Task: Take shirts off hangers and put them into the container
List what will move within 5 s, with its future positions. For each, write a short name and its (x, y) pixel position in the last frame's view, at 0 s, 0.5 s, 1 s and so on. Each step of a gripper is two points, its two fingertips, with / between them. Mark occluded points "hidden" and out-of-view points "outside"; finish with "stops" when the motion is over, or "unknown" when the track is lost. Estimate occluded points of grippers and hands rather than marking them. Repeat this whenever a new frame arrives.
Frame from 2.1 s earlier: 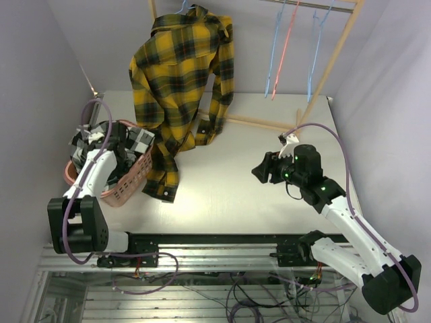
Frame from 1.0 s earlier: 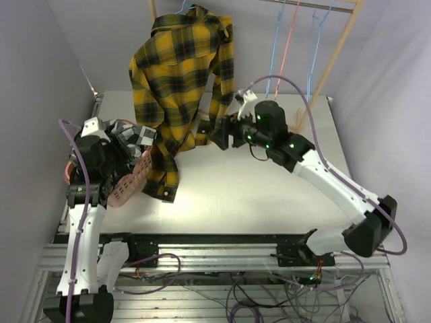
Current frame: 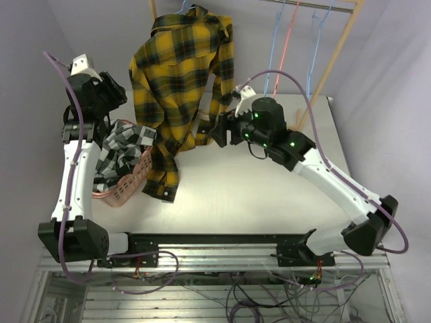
yellow plaid shirt: (181, 91) (184, 92) (189, 98) (192, 105) (193, 109) (193, 113) (194, 113) (196, 109) (198, 106) (207, 108) (219, 113)
light blue wire hanger: (183, 28) (186, 29) (192, 32) (198, 34) (203, 35) (207, 37) (208, 36) (206, 34) (205, 32) (212, 29) (216, 32)
robot's left gripper: (110, 94)/(123, 89) (130, 90)/(140, 86) (162, 98)/(173, 97) (190, 110)/(201, 111) (196, 111)/(206, 113) (212, 121)/(222, 124) (214, 124)/(224, 127) (204, 124)/(216, 128) (172, 110)/(187, 113) (171, 119)/(187, 122) (168, 118)/(187, 123)
robot's right gripper: (209, 133)/(224, 126) (213, 134)/(228, 127) (208, 108)/(226, 102) (194, 71)/(213, 66) (194, 67)/(210, 64) (199, 64)/(214, 61) (204, 61)/(211, 60) (215, 59)/(216, 59) (222, 49)/(223, 49) (233, 38)/(234, 38) (241, 38)/(242, 38)

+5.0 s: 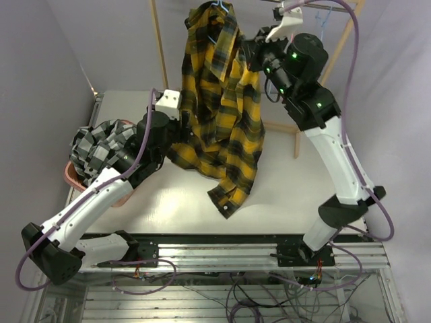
yellow plaid shirt: (220, 113) (237, 134) (241, 163) (241, 171) (240, 178) (235, 182) (225, 184) (216, 186) (212, 188) stops
light blue wire hanger: (217, 32) (232, 64) (232, 120) (227, 130) (221, 139) (214, 147) (205, 156) (197, 164) (193, 168) stops
robot's left gripper: (168, 118)/(188, 122) (182, 112)/(202, 119) (193, 136)/(209, 147) (177, 122)/(194, 135) (181, 131)/(196, 144) (185, 135)/(188, 137) (173, 119)/(173, 119) (152, 126)/(152, 126) (163, 127)/(163, 127) stops
robot's right gripper: (242, 41)/(243, 41) (268, 78)/(269, 78) (273, 131)/(273, 131) (270, 146)/(271, 145) (267, 154)/(267, 154) (263, 157)/(264, 156) (269, 150)/(277, 147) (262, 152)/(272, 148) (233, 179)/(237, 172) (206, 205)/(215, 194) (193, 201)/(204, 190)

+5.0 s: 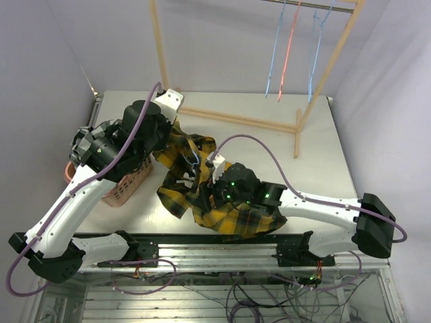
yellow plaid shirt: (212, 188) (211, 186) (214, 183) (225, 182) (231, 187) (233, 193) (234, 195) (236, 195) (238, 195) (235, 198) (234, 200)
light blue wire hanger: (194, 168) (195, 166) (200, 153) (214, 145) (219, 149) (213, 156) (217, 156) (223, 154) (229, 152) (220, 156) (213, 159)
robot's left gripper: (166, 127)/(166, 127) (166, 128)/(166, 128) (161, 130)/(169, 134) (167, 124)/(179, 132) (177, 121)/(193, 137) (185, 130)/(195, 141) (190, 130)/(194, 135) (191, 130)/(192, 132) (174, 127)/(183, 139) (177, 127)/(189, 146) (190, 134)/(190, 134)
robot's right gripper: (192, 202)/(202, 191) (199, 191)/(201, 189) (215, 175)/(216, 174) (247, 165)/(248, 165) (249, 175)/(249, 174) (244, 178)/(245, 178) (244, 179)/(244, 178) (246, 177)/(246, 176) (261, 172)/(261, 172) (250, 177)/(251, 176) (241, 180)/(242, 179)

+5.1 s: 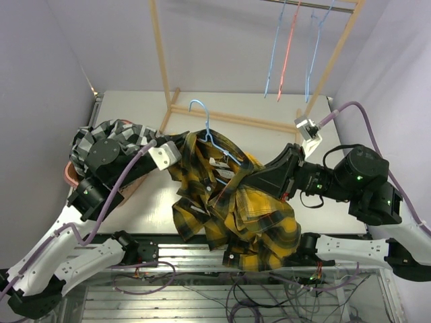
yellow plaid shirt: (234, 201) (229, 183) (218, 168) (206, 161) (192, 157) (188, 156) (189, 157) (189, 158) (189, 161) (190, 165) (192, 169)
light blue wire hanger: (211, 160) (204, 137) (198, 117) (194, 109) (186, 104) (182, 103) (184, 104) (186, 105) (182, 115) (179, 130) (180, 145)
robot's left gripper: (190, 133)/(190, 133) (175, 118)/(175, 118) (152, 115)/(152, 115) (161, 117)/(161, 117) (155, 117)/(155, 117) (149, 121)/(149, 121) (156, 121)/(156, 121) (157, 121)/(157, 121) (155, 129)/(155, 129) (140, 148)/(140, 148) (141, 164)/(141, 164)
robot's right gripper: (242, 178)/(242, 178) (257, 146)/(268, 142) (267, 126)/(283, 121) (245, 132)/(260, 124) (218, 147)/(238, 139) (212, 135)/(224, 130) (203, 139)/(213, 133) (190, 140)/(199, 134) (223, 120)/(224, 119) (260, 97)/(261, 97) (261, 85)/(262, 85)

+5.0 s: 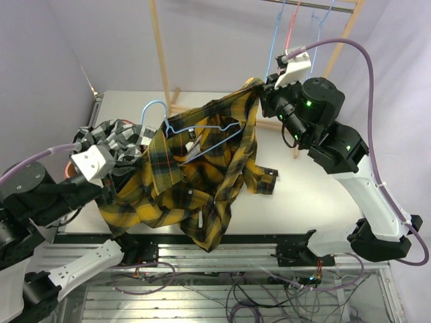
yellow plaid shirt: (192, 170) (189, 175) (190, 177) (189, 178) (191, 180) (192, 179) (194, 178) (194, 178) (194, 177) (196, 173) (200, 168)
light blue wire hanger: (181, 147) (182, 147) (188, 145) (184, 151) (186, 153) (185, 149) (188, 147) (189, 146) (190, 145) (195, 142) (198, 144)
robot's left gripper: (140, 165)/(140, 165) (140, 164)/(140, 164) (148, 164)/(148, 164) (144, 173)/(144, 173) (146, 176)/(146, 176) (145, 169)/(145, 169) (149, 167)/(149, 167) (152, 166)/(152, 166) (153, 167)/(153, 167) (159, 164)/(159, 164) (158, 164)/(158, 164)
robot's right gripper: (260, 85)/(261, 85) (259, 93)/(260, 93) (264, 100)/(265, 99) (253, 97)/(254, 97) (248, 114)/(262, 107) (273, 144)/(285, 134) (246, 164)/(255, 155) (239, 158)/(250, 149) (239, 152)/(252, 143) (245, 139)/(246, 138) (276, 117)/(277, 117)

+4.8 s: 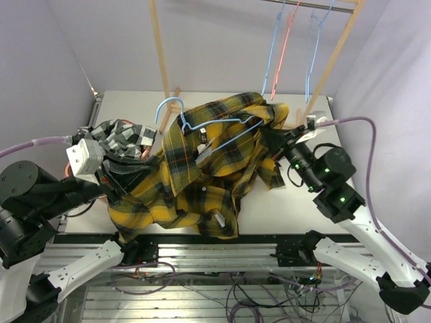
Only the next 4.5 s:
yellow plaid shirt: (199, 169) (203, 167) (196, 193) (193, 198) (191, 204) (193, 212) (193, 213) (195, 206) (200, 199) (201, 199)
light blue wire hanger: (197, 142) (198, 150) (209, 152) (198, 131) (194, 143) (204, 175) (209, 177) (218, 163) (226, 152) (219, 150)
robot's left gripper: (159, 164)/(159, 164) (156, 170)/(156, 170) (164, 165)/(164, 165) (166, 150)/(166, 150) (161, 160)/(161, 160) (172, 183)/(172, 183) (172, 189)/(172, 189) (176, 152)/(184, 159) (164, 133)/(188, 145) (180, 137)/(196, 144)
robot's right gripper: (262, 127)/(263, 127) (279, 108)/(279, 108) (275, 129)/(286, 121) (286, 143)/(297, 138) (270, 153)/(279, 144) (254, 176)/(258, 162) (250, 181)/(250, 180) (254, 160)/(255, 159) (263, 159)/(264, 158) (250, 158)/(251, 157)

